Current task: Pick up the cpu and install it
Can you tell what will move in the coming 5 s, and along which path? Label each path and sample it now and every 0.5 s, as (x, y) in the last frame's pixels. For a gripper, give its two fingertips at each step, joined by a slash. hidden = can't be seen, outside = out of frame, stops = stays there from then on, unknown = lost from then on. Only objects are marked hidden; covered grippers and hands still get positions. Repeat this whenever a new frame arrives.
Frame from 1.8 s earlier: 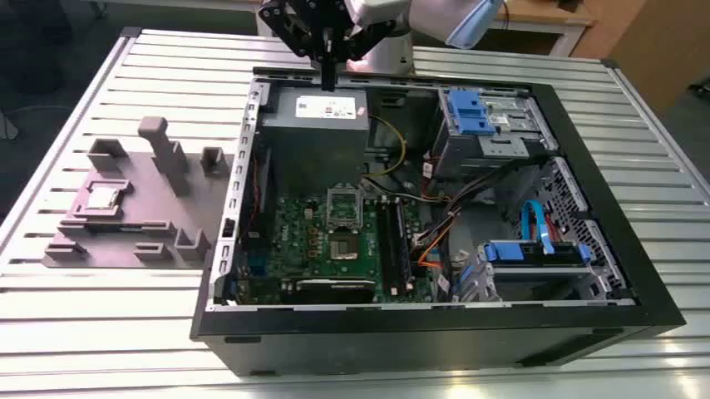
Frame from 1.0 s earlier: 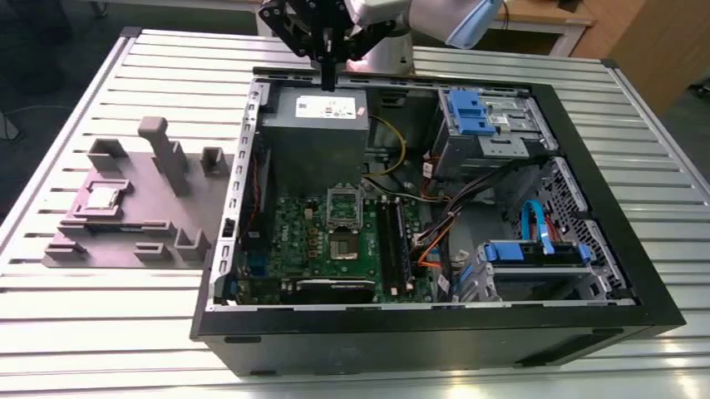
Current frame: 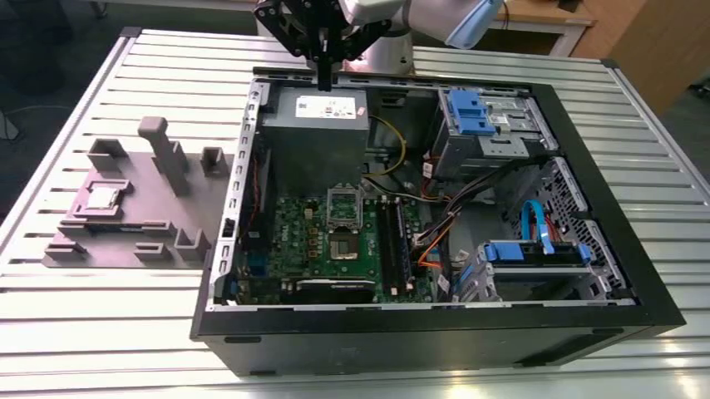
gripper: (326, 87)/(326, 87) (326, 87)/(325, 87) (325, 87)/(324, 87) (322, 87)/(321, 87) (320, 86)/(320, 86) (319, 86)/(319, 86) (318, 86)/(317, 86) (315, 86)/(314, 86) (314, 86)/(314, 86) stops

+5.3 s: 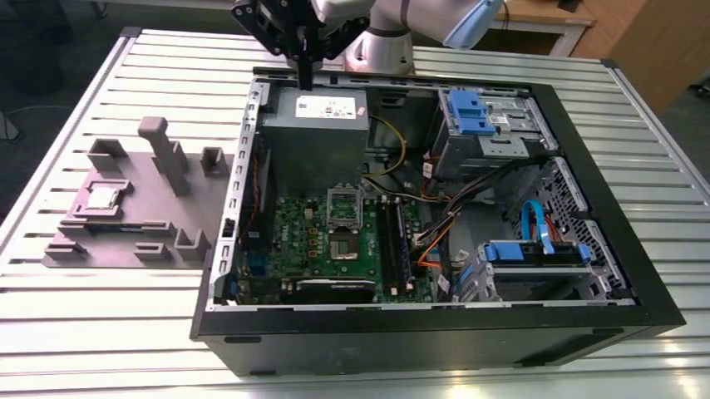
gripper: (308, 86)/(307, 86) (305, 86)/(305, 86) (303, 86)/(302, 86) (301, 86)/(301, 86) (300, 86)/(299, 86) (298, 86)/(298, 86) (297, 86)/(297, 86) (297, 86)/(296, 86) (295, 86)/(295, 86) stops

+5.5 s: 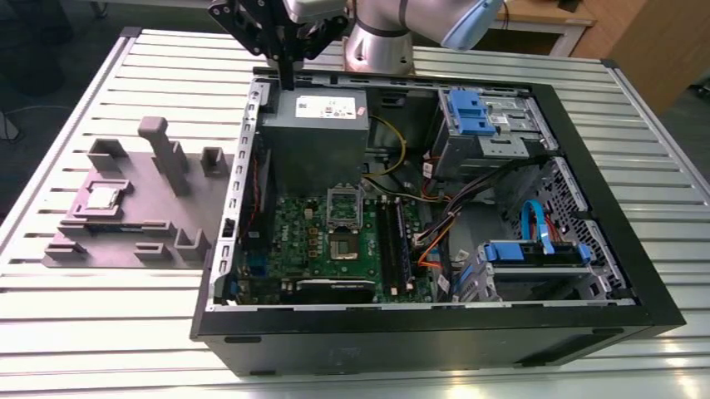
gripper: (290, 86)/(289, 86) (290, 86)/(289, 86) (289, 86)/(288, 86) (285, 86)/(285, 86) (280, 86)/(280, 86) (276, 86)/(275, 86) (268, 86)/(268, 86) (262, 86)/(262, 86) (256, 86)/(255, 86) stops

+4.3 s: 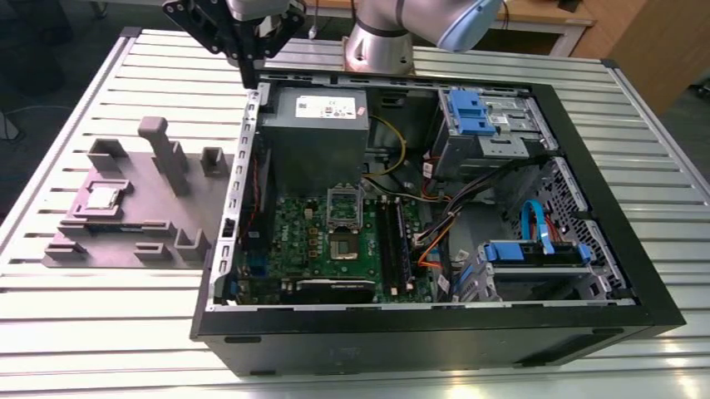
gripper: (253, 86)/(252, 85) (251, 86)/(250, 85) (251, 86)/(250, 86) (250, 86)/(250, 86) (235, 85)/(234, 85) (231, 85)/(231, 85) (228, 85)/(227, 85) (225, 85)/(224, 85) (222, 85)/(221, 85) stops

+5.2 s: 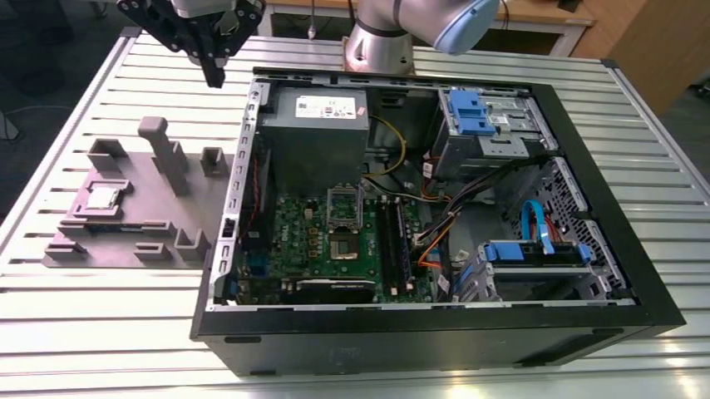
gripper: (217, 85)/(217, 84) (216, 84)/(215, 84) (212, 84)/(212, 84) (209, 84)/(209, 84) (206, 84)/(205, 84) (202, 84)/(201, 84) (198, 84)/(197, 84) (195, 84)/(194, 84) (191, 84)/(191, 84) stops

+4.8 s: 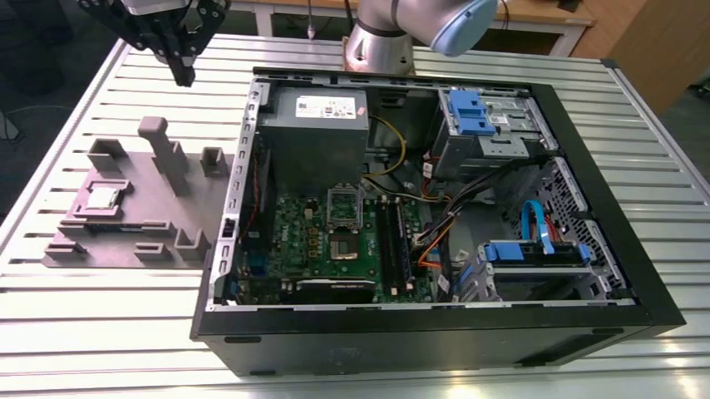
gripper: (187, 84)/(186, 84) (185, 84)/(184, 84) (182, 84)/(182, 84) (178, 84)/(177, 84) (173, 83)/(172, 83) (168, 83)/(168, 83) (166, 83)/(165, 83) (163, 84)/(162, 83) (158, 84)/(158, 84) (155, 84)/(154, 84) (146, 84)/(145, 84)

